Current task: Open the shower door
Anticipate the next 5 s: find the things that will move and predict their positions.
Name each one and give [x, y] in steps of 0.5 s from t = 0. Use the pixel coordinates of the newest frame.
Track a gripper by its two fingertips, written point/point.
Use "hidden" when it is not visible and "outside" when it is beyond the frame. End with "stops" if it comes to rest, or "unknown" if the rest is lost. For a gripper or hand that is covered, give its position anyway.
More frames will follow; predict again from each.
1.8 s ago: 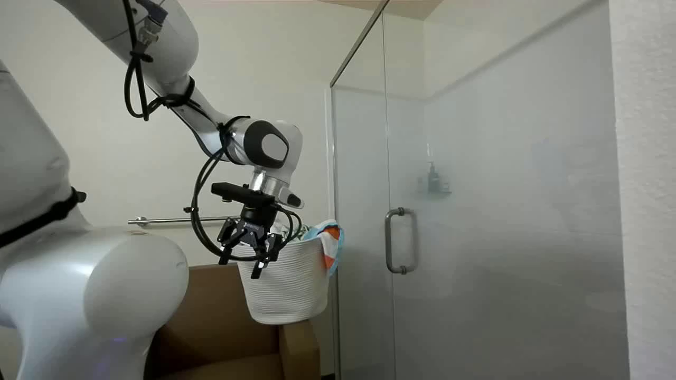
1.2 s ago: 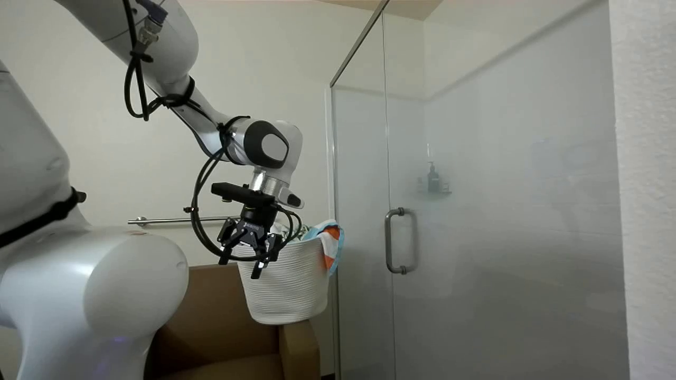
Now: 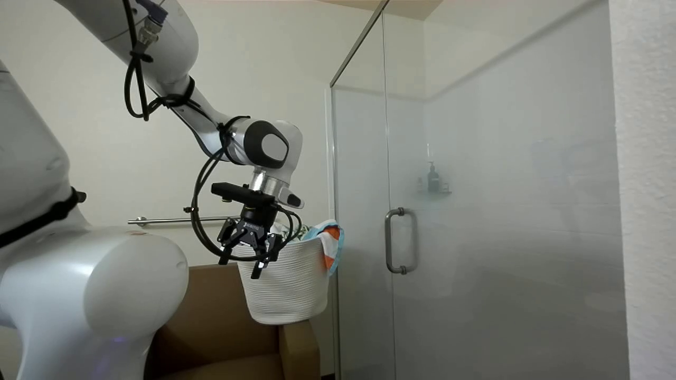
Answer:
gripper: [254, 279]/[224, 266] [254, 279]/[224, 266] [254, 279]/[224, 266] [254, 279]/[224, 266] [254, 279]/[224, 266] [258, 276]/[228, 265] [260, 274]/[231, 263] [259, 269]/[229, 257] [269, 242]/[241, 232] [296, 228]/[267, 221] [320, 219]/[291, 216]

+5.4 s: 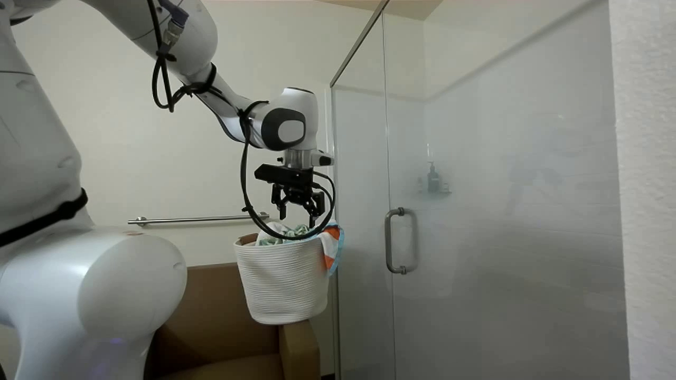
gripper: [311, 227]/[284, 220] [316, 235]/[293, 224] [329, 227]/[308, 216] [338, 220]/[315, 213] [342, 212]/[317, 214] [342, 224]/[316, 227] [340, 228]/[314, 232] [340, 228]/[314, 232] [345, 226]/[318, 229] [369, 222]/[342, 224] [384, 230]/[358, 233]

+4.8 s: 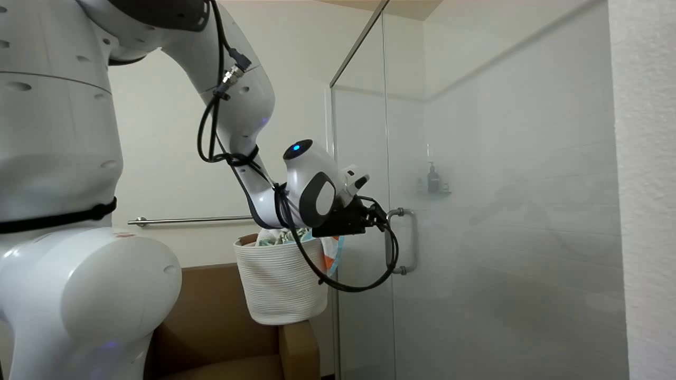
gripper: [381, 229]/[354, 232] [378, 227]/[353, 231] [406, 215]/[381, 219] [419, 211]/[395, 216] [418, 213]/[393, 218] [416, 213]/[391, 218] [411, 223]/[385, 229] [401, 227]/[375, 233] [413, 231]/[386, 236] [419, 233]/[392, 237] [411, 229]/[385, 232]

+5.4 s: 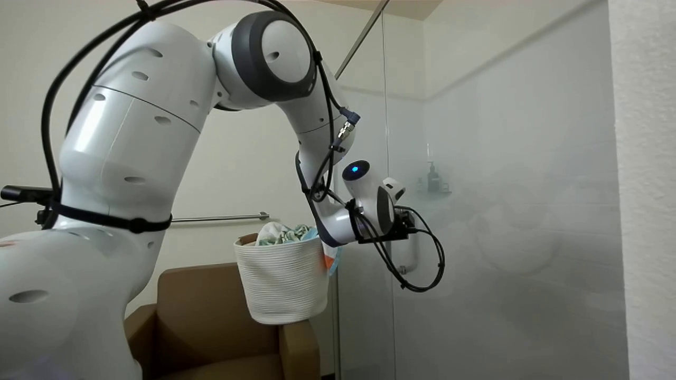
gripper: [407, 232]/[381, 235] [402, 241]/[376, 243] [395, 243]/[370, 243] [396, 240]/[371, 241] [397, 236]/[373, 237] [390, 239]/[366, 239] [390, 239]/[366, 239] [389, 239]/[365, 239] [388, 239]/[363, 237] [386, 239]/[361, 238] [375, 241]/[350, 240]

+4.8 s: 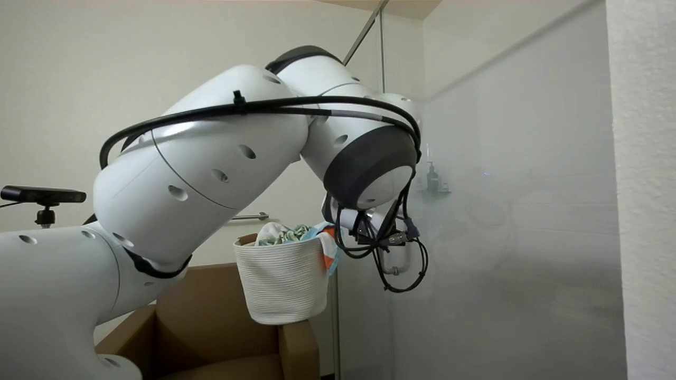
glass shower door: [501, 192] [489, 192] [481, 192] [473, 192] [466, 192] stops
gripper: [382, 240]/[358, 239] [362, 242]/[336, 241] [339, 247]/[313, 246] [326, 245]/[298, 244] [324, 239]/[294, 238] [325, 236]/[295, 235] stops

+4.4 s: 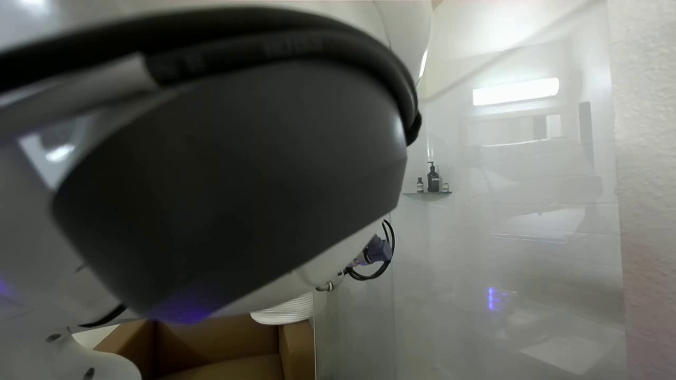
gripper: [328, 234]/[297, 232] [329, 234]/[298, 232] [329, 234]/[298, 232] [326, 235]/[295, 233] [322, 234]/[292, 232] [321, 233]/[291, 232] [320, 229]/[290, 227] [324, 217]/[294, 218] [331, 208]/[303, 215] [330, 205]/[305, 215] [325, 198]/[303, 210]

